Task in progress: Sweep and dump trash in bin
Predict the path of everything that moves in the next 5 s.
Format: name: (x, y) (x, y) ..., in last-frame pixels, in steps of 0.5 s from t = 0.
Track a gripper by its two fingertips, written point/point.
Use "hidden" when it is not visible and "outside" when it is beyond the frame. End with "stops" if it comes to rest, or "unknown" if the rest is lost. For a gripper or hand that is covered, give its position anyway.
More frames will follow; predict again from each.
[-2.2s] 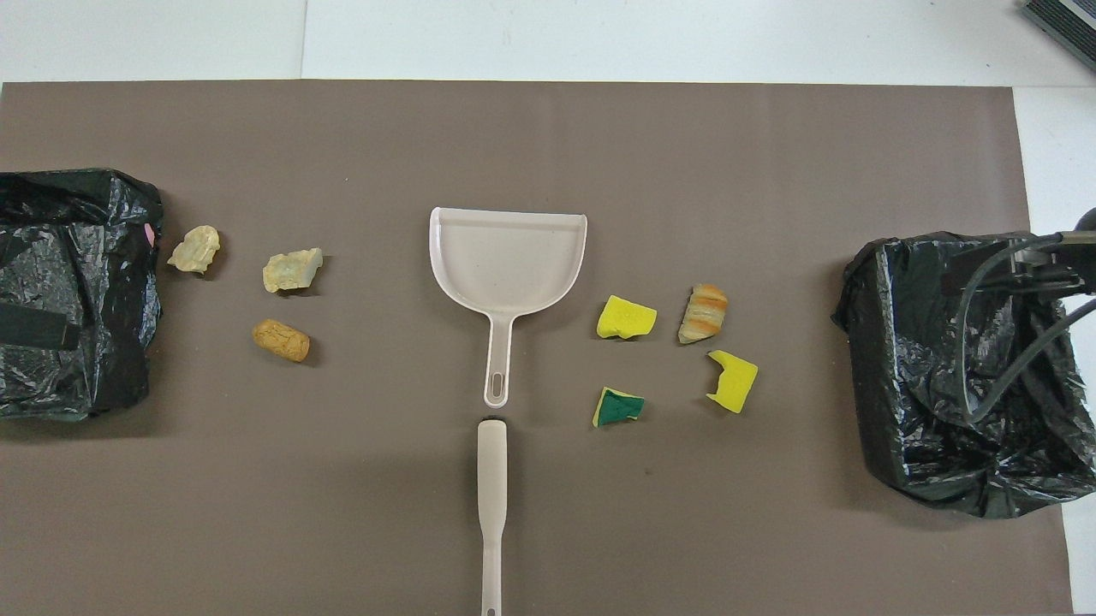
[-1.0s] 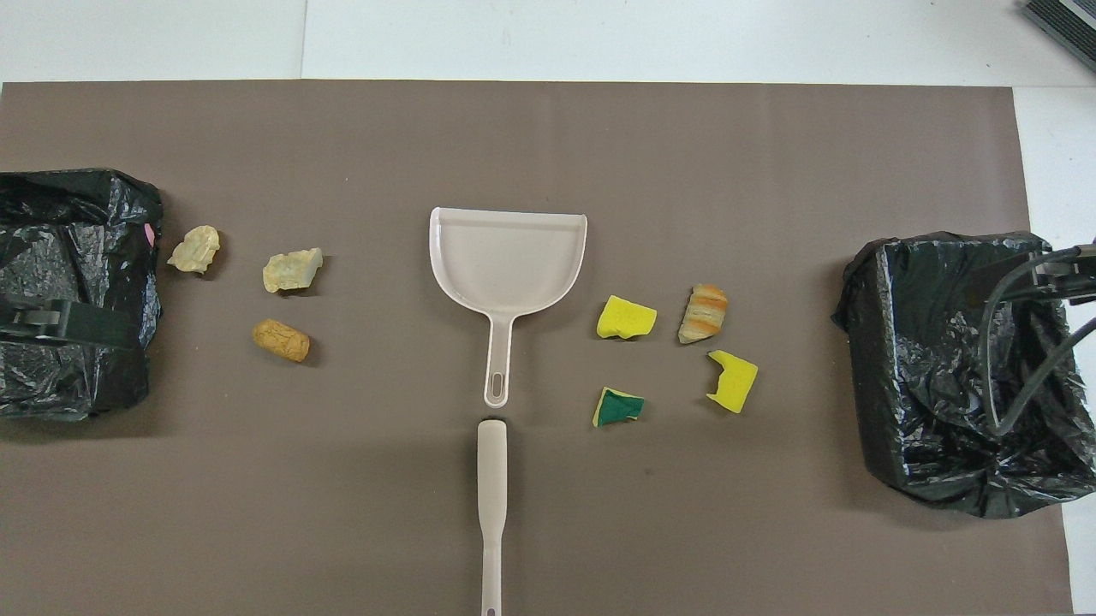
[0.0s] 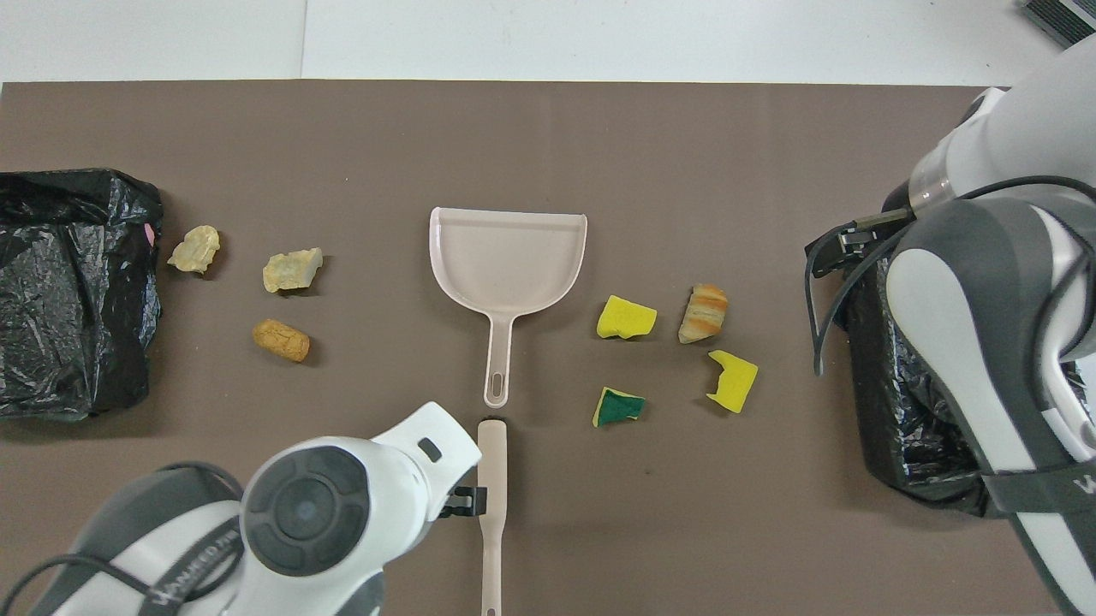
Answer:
beige hand brush: (491, 522) (491, 522) (491, 522) (491, 522) (490, 521) (447, 512) (306, 462) (196, 369) (175, 315) (203, 314) (222, 318)
robot's left gripper: (461, 497)/(384, 495) (500, 544)/(431, 546) (519, 565)/(452, 564) (527, 581)/(460, 578) (508, 582)/(478, 581) (474, 565)/(455, 567) (314, 530)/(291, 533) (185, 412)/(161, 417) (190, 369)/(168, 372) (202, 355)/(182, 358) (264, 375)/(245, 379)
robot's right gripper: (892, 253)/(815, 267) (849, 261)/(776, 278) (849, 264)/(776, 281) (849, 265)/(776, 282) (849, 265)/(776, 282) (846, 266)/(773, 283) (751, 283)/(676, 292) (626, 311)/(553, 308) (541, 346)/(474, 340) (522, 366)/(468, 364) (523, 361)/(479, 360)

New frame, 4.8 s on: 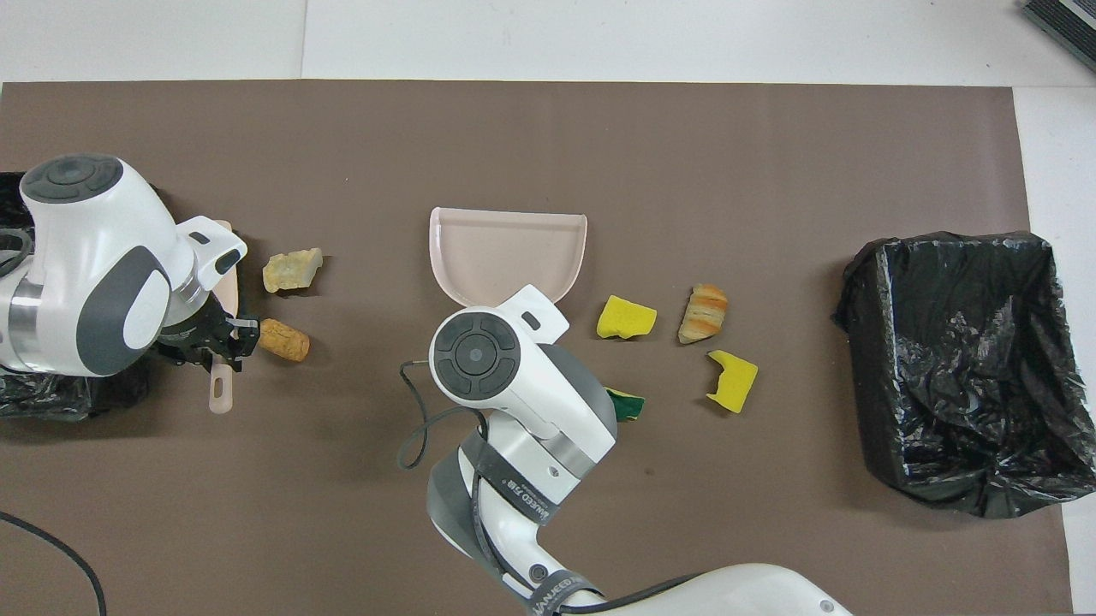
beige dustpan: (507, 281) (507, 281) (509, 245) (537, 254) (546, 289) (530, 308) (519, 308) (516, 307) (510, 307) (496, 310) (491, 311)
beige hand brush: (221, 315) (224, 321) (178, 311) (156, 293) (161, 275) (207, 291) (248, 308) (236, 308) (264, 330) (328, 348) (388, 354)
small pale food piece: hidden hidden (194, 250) (194, 250) (194, 250) (220, 258) (284, 277) (286, 281) (305, 290) (362, 297) (425, 301)
jagged pale food piece: (293, 269) (306, 270) (307, 270) (307, 270) (307, 270) (307, 270) (329, 270) (336, 269) (346, 269) (377, 259) (400, 257)
golden-brown nugget: (283, 341) (313, 355) (315, 356) (315, 356) (315, 356) (315, 356) (315, 356) (315, 356) (324, 360) (353, 360) hidden
robot's left gripper: (237, 364)/(217, 367) (240, 379)/(219, 383) (188, 365)/(166, 367) (168, 344)/(146, 347) (178, 325)/(157, 329) (224, 339)/(204, 343) (265, 358)/(246, 363) (253, 360)/(233, 364) (266, 381)/(247, 385) (341, 395)/(323, 398) (419, 406)/(402, 409)
robot's right gripper: (524, 363)/(475, 362) (511, 361)/(489, 360) (537, 331)/(515, 335) (620, 303)/(605, 320) (642, 291)/(639, 312) (618, 300)/(617, 321) (602, 298)/(601, 319) (599, 297)/(598, 318) (595, 298)/(594, 319) (582, 301)/(581, 322) (577, 302)/(576, 323)

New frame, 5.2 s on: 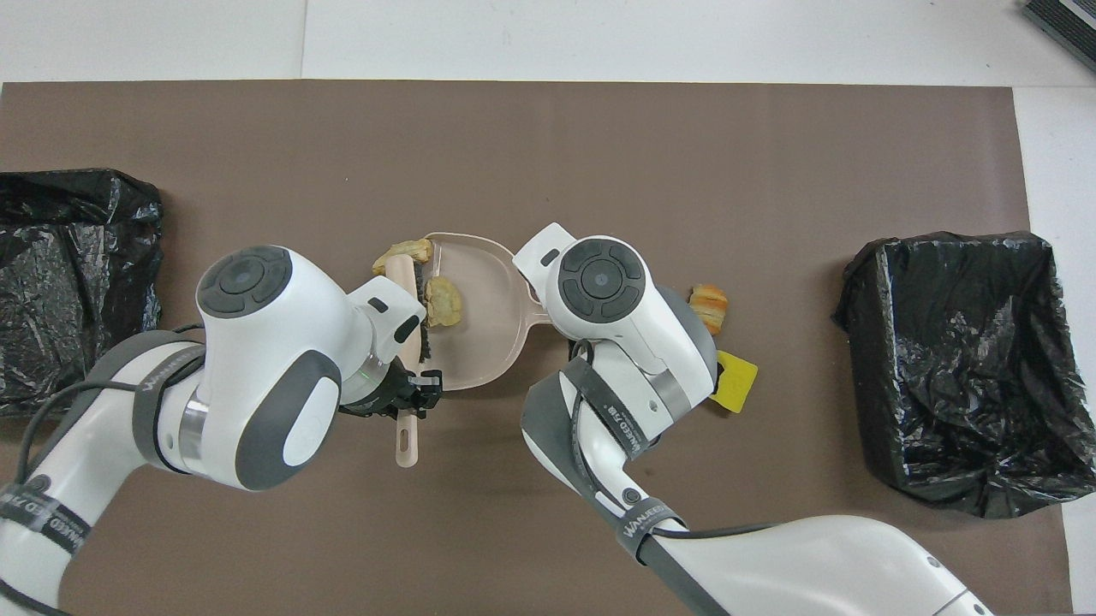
beige dustpan: (491, 311) (491, 311) (491, 311) (491, 311) (488, 310) (484, 314) (487, 324) (488, 324) (491, 323) (508, 303) (569, 271)
beige hand brush: (404, 356) (313, 387) (329, 414) (372, 359) (384, 322) (337, 282) (358, 303) (396, 337) (416, 369) (353, 394) (349, 436)
small pale food piece: (442, 303) (435, 305) (435, 305) (438, 305) (449, 305) (448, 308) (458, 318) (476, 322) (493, 323) (509, 305) (567, 276)
jagged pale food piece: (404, 258) (409, 267) (409, 267) (409, 266) (406, 259) (400, 265) (412, 277) (442, 286) (465, 292) (464, 275) (520, 241)
golden-brown nugget: hidden (372, 378) (372, 378) (404, 326) (417, 315) (411, 319) (422, 335) (447, 352) (468, 363) (477, 343) (531, 315)
robot's left gripper: (421, 408)/(402, 410) (347, 427)/(329, 439) (368, 447)/(353, 458) (410, 396)/(394, 405) (416, 376)/(398, 382) (336, 335)/(318, 334) (355, 361)/(338, 360) (405, 404)/(387, 403) (427, 423)/(409, 422) (345, 458)/(324, 458) (347, 498)/(326, 499)
robot's right gripper: (577, 302)/(576, 323) (577, 303)/(577, 323) (579, 303)/(578, 324) (579, 303)/(578, 324) (574, 309)/(572, 330) (575, 311)/(574, 331) (586, 319)/(586, 340) (589, 324)/(588, 344) (584, 320)/(582, 341) (602, 304)/(600, 324) (676, 274)/(673, 297)

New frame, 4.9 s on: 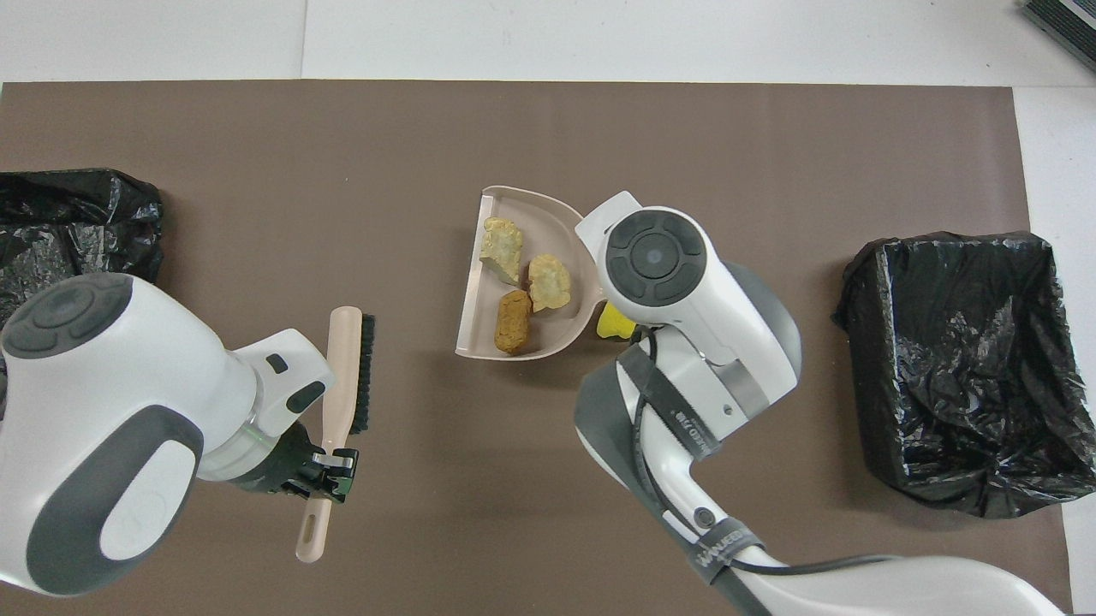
beige dustpan: (550, 277) (675, 239) (803, 229) (977, 293) (1054, 364) (1079, 380) (1088, 368) (1036, 333) (901, 287) (797, 238) (688, 219)
beige hand brush: (336, 428) (423, 479) (497, 489) (504, 485) stops
small pale food piece: (548, 282) (671, 244) (800, 234) (972, 290) (1046, 360) (1006, 363) (1013, 382) hidden hidden hidden (1021, 390)
jagged pale food piece: (502, 246) (619, 211) (743, 204) (909, 266) (980, 335) (950, 355) (949, 354) hidden (952, 352) hidden (952, 352)
golden-brown nugget: (512, 320) (638, 287) (771, 281) (946, 340) (1016, 407) (952, 431) (927, 438) (925, 440) (925, 440) hidden (925, 440)
robot's left gripper: (340, 491)/(318, 491) (435, 534)/(414, 535) (509, 541)/(490, 541) (517, 536)/(499, 536) (518, 531)/(500, 532) (537, 524)/(490, 526) (453, 434)/(383, 444) (312, 396)/(238, 397) (161, 384)/(75, 379) (92, 363)/outside (95, 359)/outside
robot's right gripper: (657, 281)/(654, 303) (790, 237)/(788, 261) (935, 220)/(935, 245) outside outside outside outside outside (1037, 326)/(1025, 350) (879, 325)/(857, 339) (730, 320)/(706, 325)

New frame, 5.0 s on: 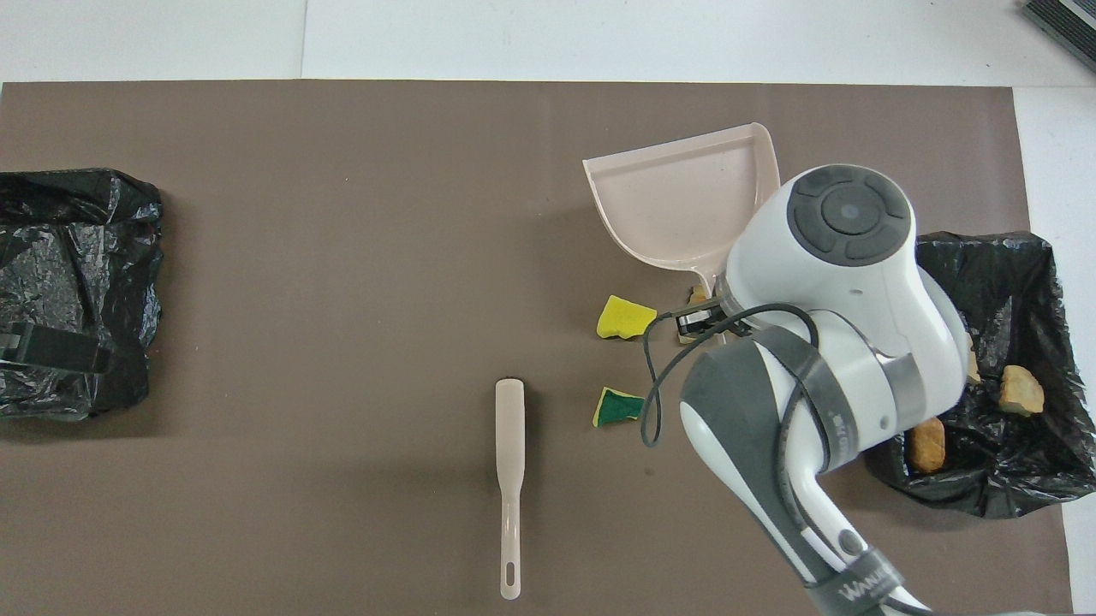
beige dustpan: (688, 219) (584, 216) (517, 240) stops
robot's right gripper: (730, 320)/(706, 325) (596, 308)/(574, 310) (530, 319)/(504, 319) (597, 276)/(530, 278) (762, 218)/(692, 240) (918, 179)/(839, 200) (1024, 208)/(936, 213) (1075, 268)/(979, 269) (1049, 290)/(958, 290) (1049, 290)/(957, 291) (999, 298)/(910, 301)

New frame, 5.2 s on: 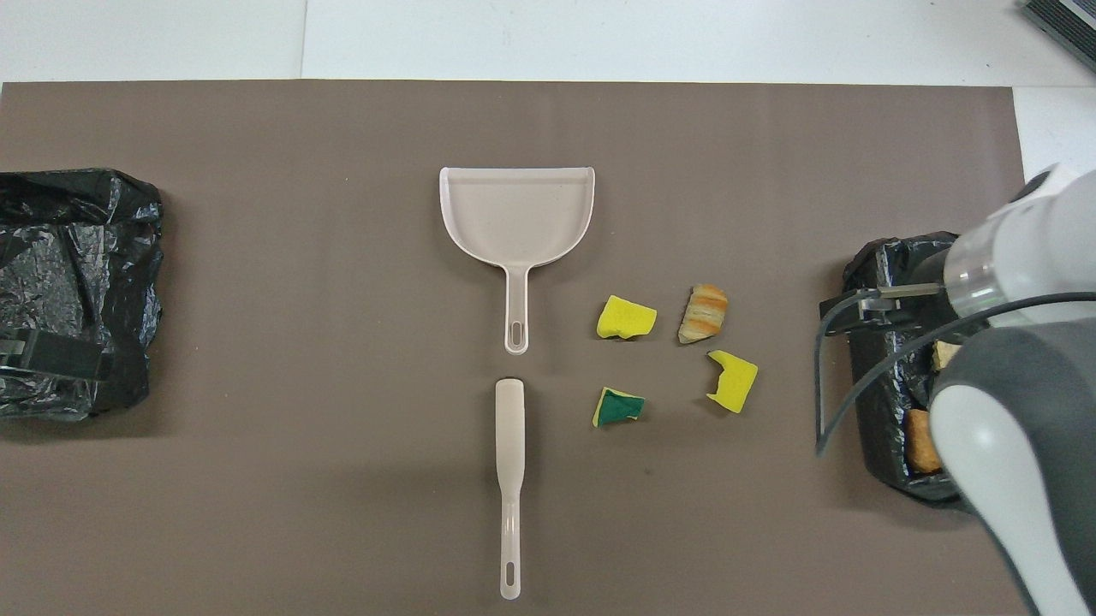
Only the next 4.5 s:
beige dustpan: (517, 240) (517, 240) (517, 240) (517, 240) (517, 240) (509, 237) (466, 222) (409, 209) (394, 279) (438, 343)
beige hand brush: (510, 486) (510, 486) (510, 486) (510, 486) (510, 486) (511, 486) (538, 466) (621, 406) (738, 385) (780, 385)
robot's left gripper: (98, 366)/outside (261, 272)/(171, 278) (402, 192)/(330, 213) (529, 242)/(463, 253) (551, 299)/(489, 302) (518, 306)/(497, 307) (449, 285)/(427, 280) (317, 263)/(305, 243) (300, 305)/(297, 284) (354, 372)/(352, 351)
robot's right gripper: (917, 321)/(831, 324) (733, 378)/(655, 375) (627, 463)/(554, 454) (556, 543)/(490, 535) (544, 523)/(495, 519) (534, 510)/(497, 510) (521, 495)/(503, 495) (630, 424)/(610, 424) (749, 399)/(729, 399) (804, 400)/(786, 400)

